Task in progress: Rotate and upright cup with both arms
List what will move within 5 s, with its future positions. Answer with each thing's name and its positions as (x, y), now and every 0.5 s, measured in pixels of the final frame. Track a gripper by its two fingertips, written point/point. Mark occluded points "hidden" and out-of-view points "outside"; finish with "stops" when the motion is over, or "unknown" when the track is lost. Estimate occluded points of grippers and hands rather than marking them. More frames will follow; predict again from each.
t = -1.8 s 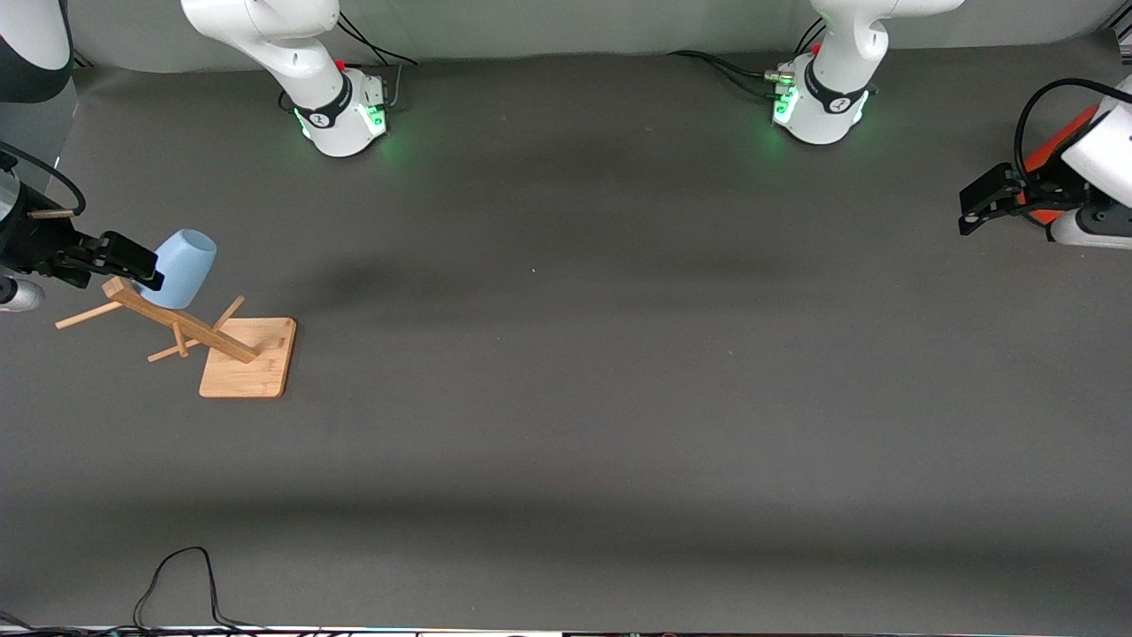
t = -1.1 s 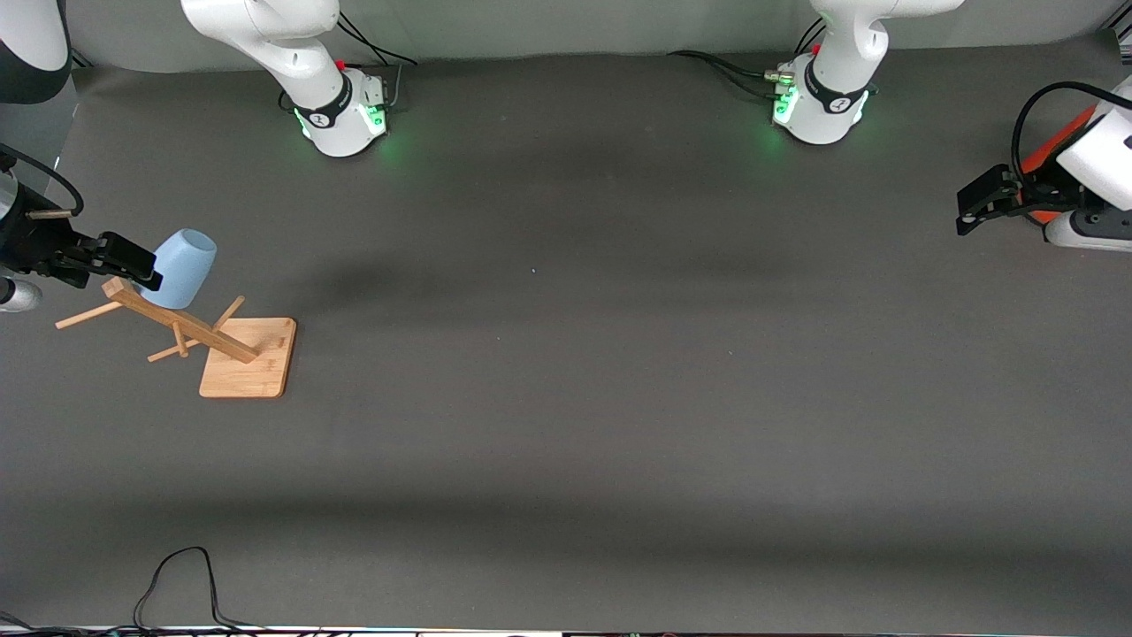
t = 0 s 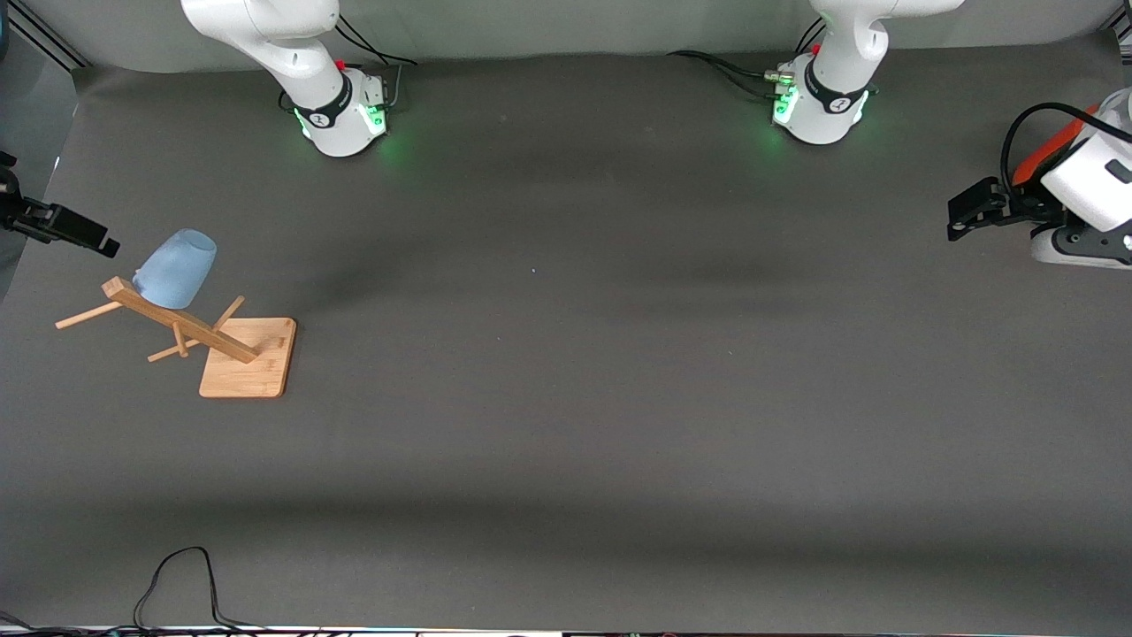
light blue cup: (177, 269) (177, 269) (177, 269) (178, 270) (177, 269) (167, 250) (177, 226) (248, 192) (373, 200) (496, 246) (540, 274)
robot's right gripper: (54, 237)/(113, 251) (85, 226)/(125, 262) (135, 241)/(169, 275) (158, 254)/(190, 287) (165, 259)/(194, 289) (165, 259)/(192, 287) (153, 213)/(181, 243) (241, 177)/(265, 212) (368, 179)/(385, 221) (491, 227)/(500, 271) (563, 258)/(566, 297)

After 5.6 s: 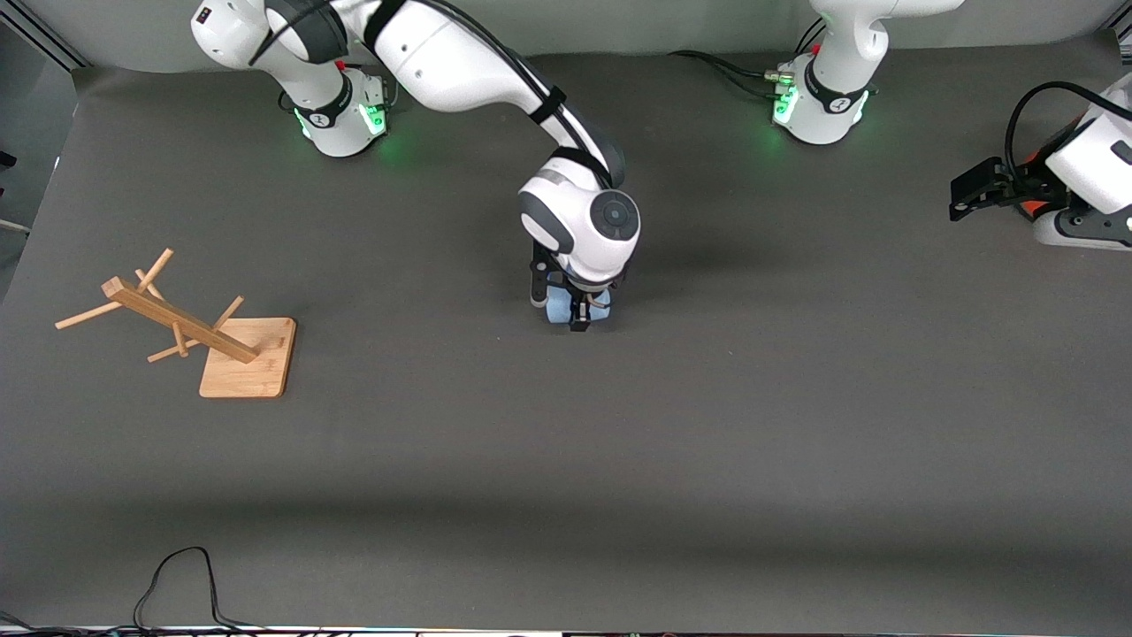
robot's left gripper: (955, 214)/(1034, 220) (956, 213)/(1034, 219) (956, 212)/(1034, 218) (953, 212)/(1031, 218) (950, 211)/(1028, 218) (944, 211)/(1022, 219) (919, 215)/(995, 225) (817, 203)/(891, 210) (670, 223)/(732, 227) (563, 261)/(606, 271) (530, 288)/(563, 301)
robot's right gripper: (573, 287)/(572, 323) (578, 291)/(577, 328) (579, 287)/(578, 331) (547, 237)/(552, 287) (397, 219)/(429, 273) (228, 221)/(281, 264) (131, 241)/(191, 265) (100, 280)/(165, 284) (86, 284)/(155, 284) stops

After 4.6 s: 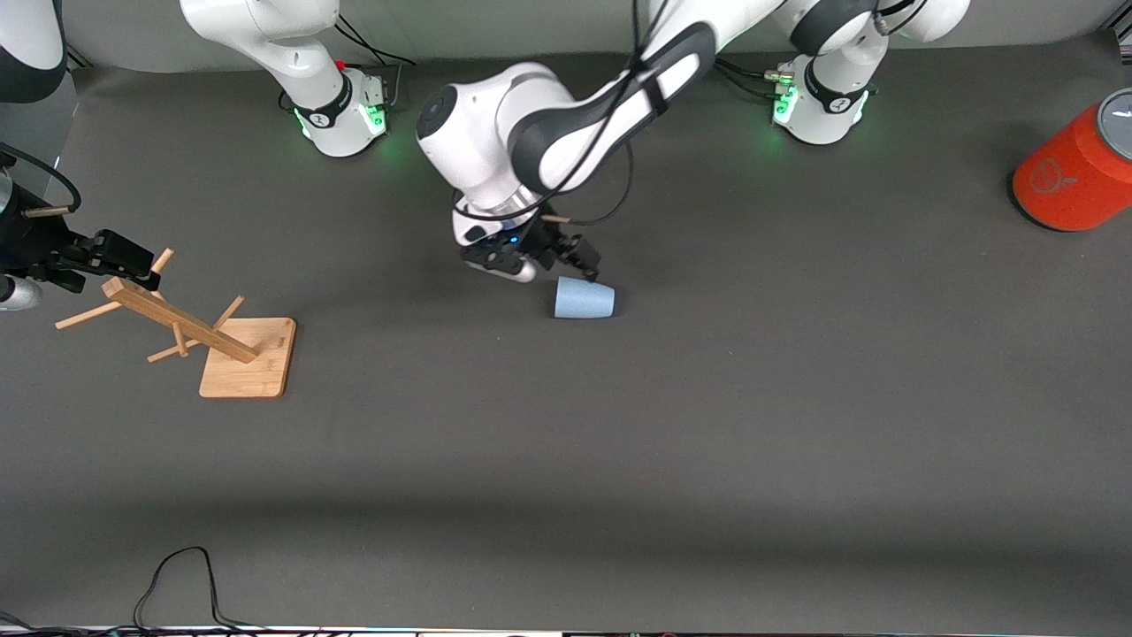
light blue cup: (584, 297) (584, 297) (584, 297) (586, 295) (587, 294) (580, 295) (600, 317) hidden (603, 336) (612, 331) (611, 328)
robot's left gripper: (553, 266)/(594, 277) (531, 290)/(563, 304) (540, 297)/(568, 313) (559, 297)/(579, 313) (573, 304)/(577, 308) (574, 308)/(577, 310) (603, 331)/(606, 333) (619, 361)/(624, 364) (618, 349)/(622, 351) stops

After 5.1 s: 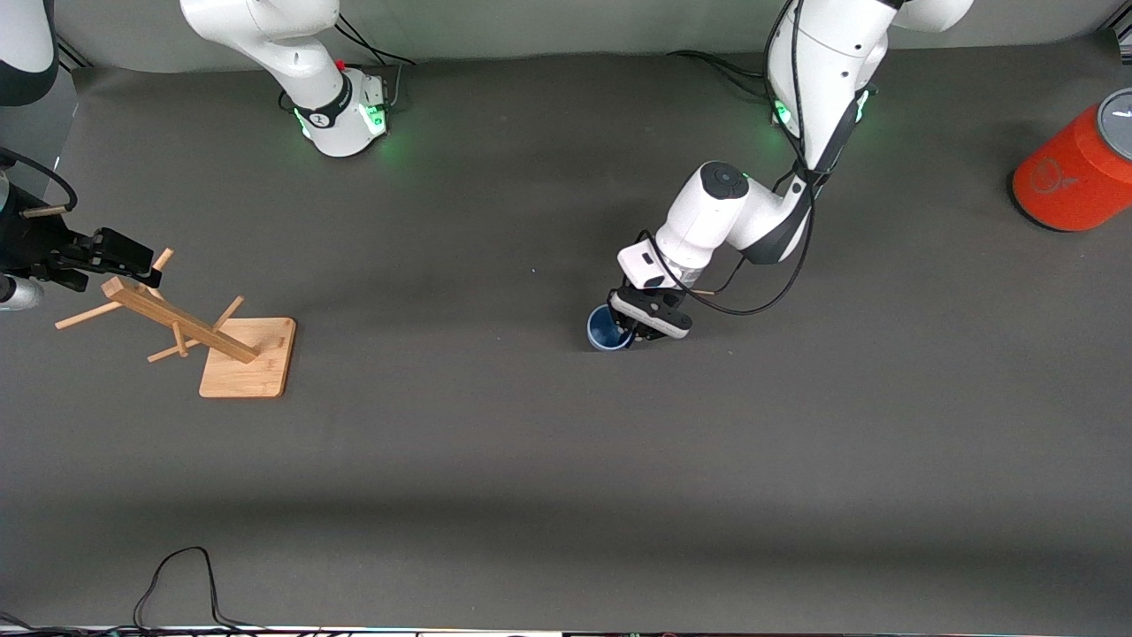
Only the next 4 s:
robot's left gripper: (620, 342)/(625, 344) (611, 336)/(638, 349) (609, 324)/(654, 343) (619, 307)/(674, 325) (740, 297)/(806, 309) (933, 254)/(1008, 257) (984, 226)/(1059, 225) (999, 208)/(1077, 207) (990, 234)/(1072, 235)

